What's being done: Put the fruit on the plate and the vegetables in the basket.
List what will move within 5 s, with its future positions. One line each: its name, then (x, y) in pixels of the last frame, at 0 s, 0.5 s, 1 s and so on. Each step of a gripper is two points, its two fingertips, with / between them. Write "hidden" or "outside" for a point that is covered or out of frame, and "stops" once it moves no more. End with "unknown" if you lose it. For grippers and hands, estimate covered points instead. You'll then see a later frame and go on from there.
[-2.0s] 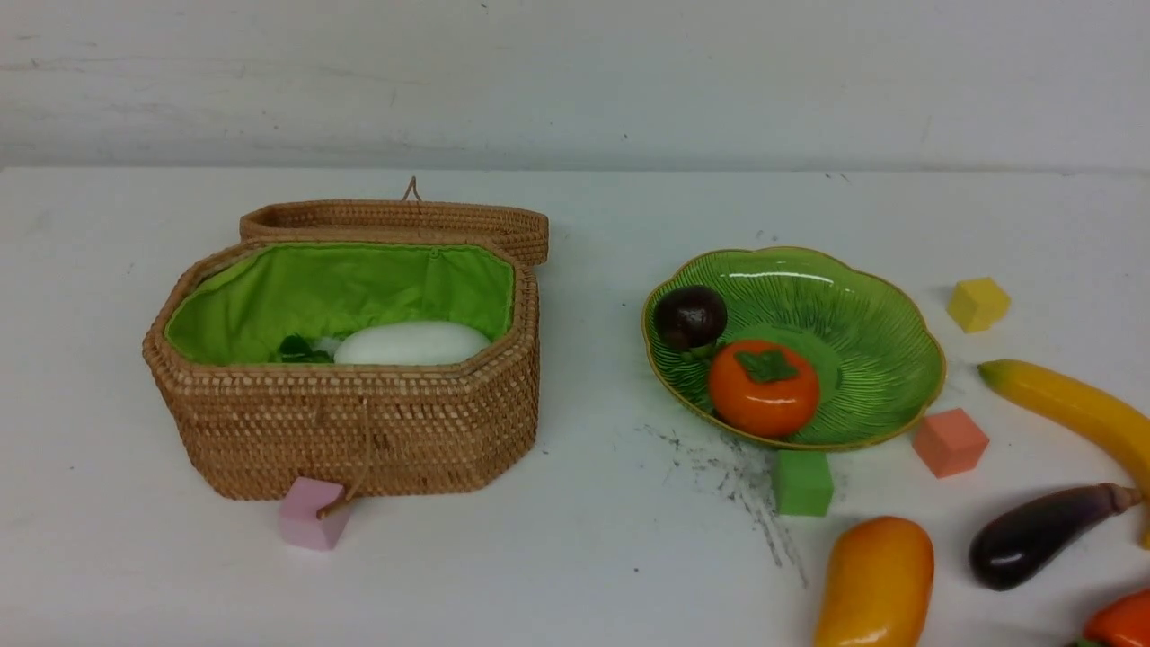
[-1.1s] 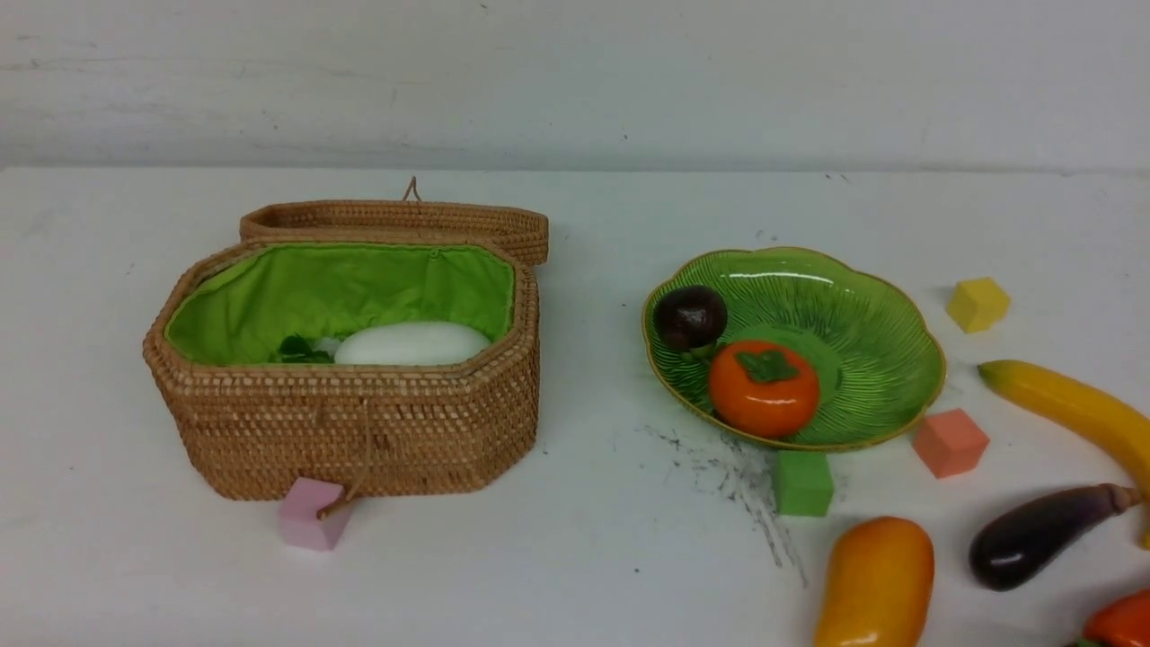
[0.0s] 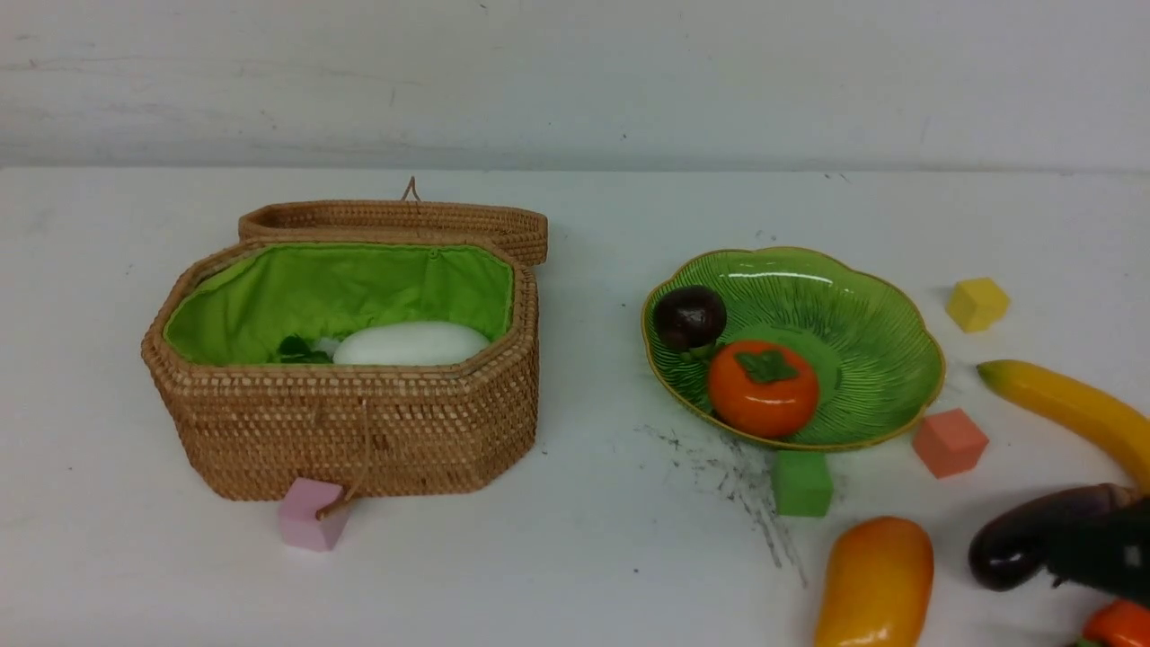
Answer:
yellow-orange mango: (875, 593) (875, 593) (883, 591) (901, 558) (906, 418) (911, 279) (836, 303) (787, 309) (766, 297) stops
robot's right gripper: (1052, 540)/(1094, 540) outside (849, 565)/(949, 600) (831, 590)/(909, 615) (850, 485)/(930, 506) (853, 280)/(917, 299) (801, 302)/(867, 324) (933, 234)/(1011, 255) (1137, 289)/outside (1100, 412)/outside (1097, 422)/(1142, 420)

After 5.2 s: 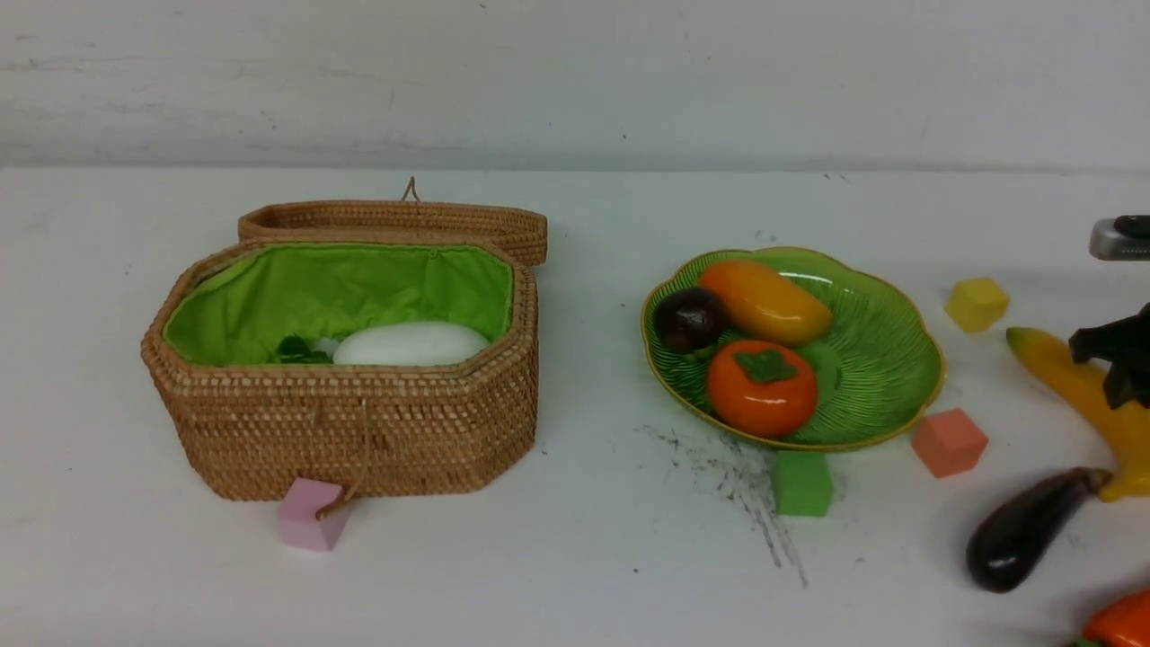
yellow banana: (1101, 406) (1099, 413) (1098, 417) (1126, 361) (1069, 273) (946, 288) (860, 348) (841, 367) stops
orange carrot with green leaves: (1125, 622) (1125, 622) (1125, 622) (1125, 622) (1125, 622) (1125, 622) (1125, 622) (1125, 622) (1125, 622) (1125, 622) (1127, 528)
dark purple eggplant: (1028, 530) (1028, 529) (1028, 528) (1018, 520) (1005, 512) stops
robot's right gripper: (1107, 414)/(1133, 414) (1087, 419)/(1144, 422) (1070, 422)/(1148, 416) (1095, 443)/(1138, 443) outside (869, 282)/(904, 291) (843, 343)/(893, 365) (962, 268)/(1046, 301) (1144, 439)/outside (1093, 570)/outside (1097, 617)/outside

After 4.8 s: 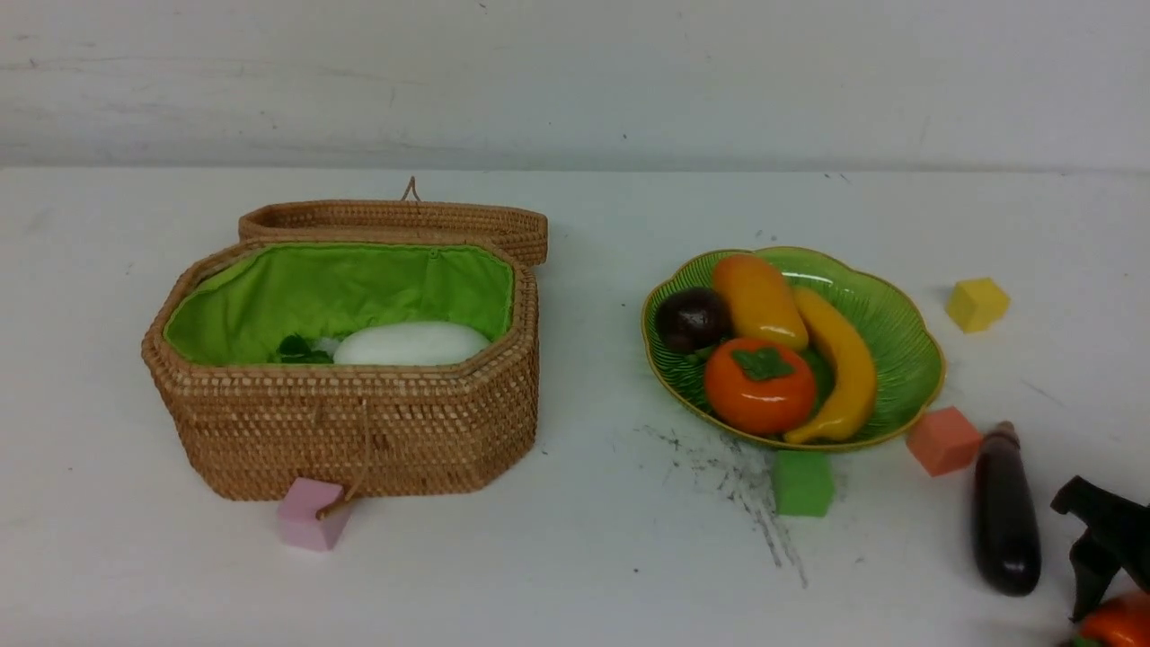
orange carrot with green leaves: (1123, 622) (1133, 387) (944, 257) (622, 198) (405, 209) (334, 252) (330, 318) (318, 367) stops
robot's right gripper: (1084, 618)/outside outside (868, 158)/(927, 182) (573, 210)/(626, 211) (360, 240)/(396, 198) (338, 346)/(367, 301) (332, 345)/(373, 290) (326, 343)/(378, 277) (320, 316)/(372, 252) (618, 216)/(675, 184) (964, 456)/(1052, 462)

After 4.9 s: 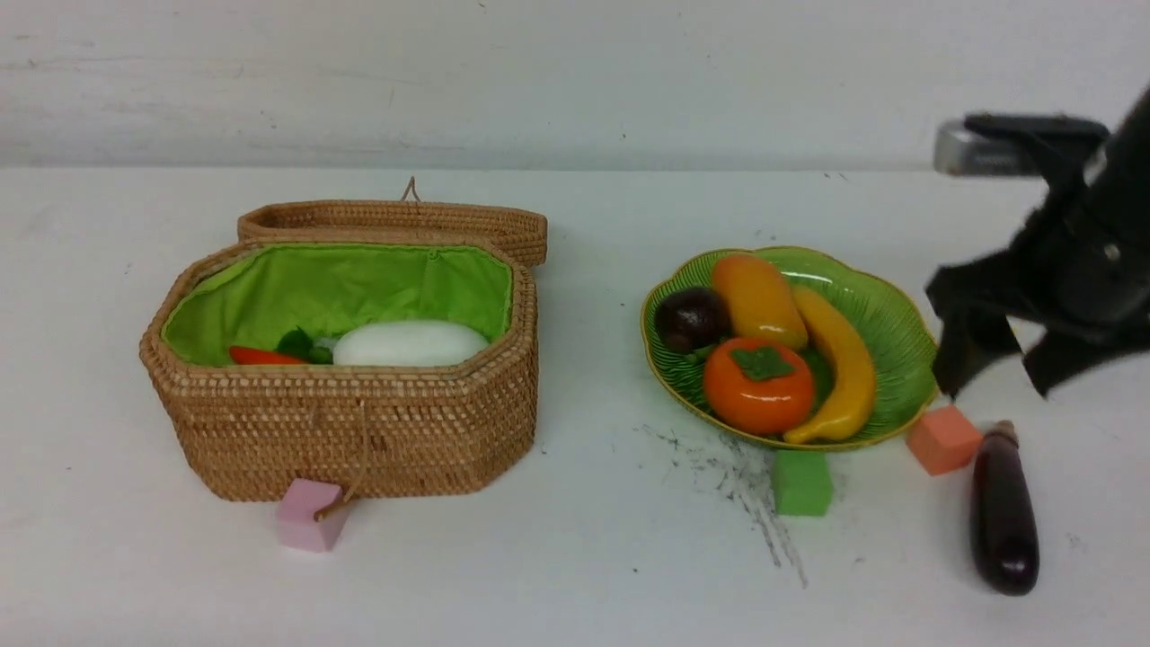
dark purple eggplant: (1004, 512) (1009, 517) (991, 425) (841, 161) (342, 179) (356, 323) (410, 358) stops
robot's right gripper: (932, 374)/(1016, 371) (952, 524)/(1032, 543) (1011, 528)/(1076, 547) (776, 204)/(826, 193) (350, 294)/(379, 253) (358, 344)/(396, 280) (664, 191)/(705, 146) outside outside outside outside

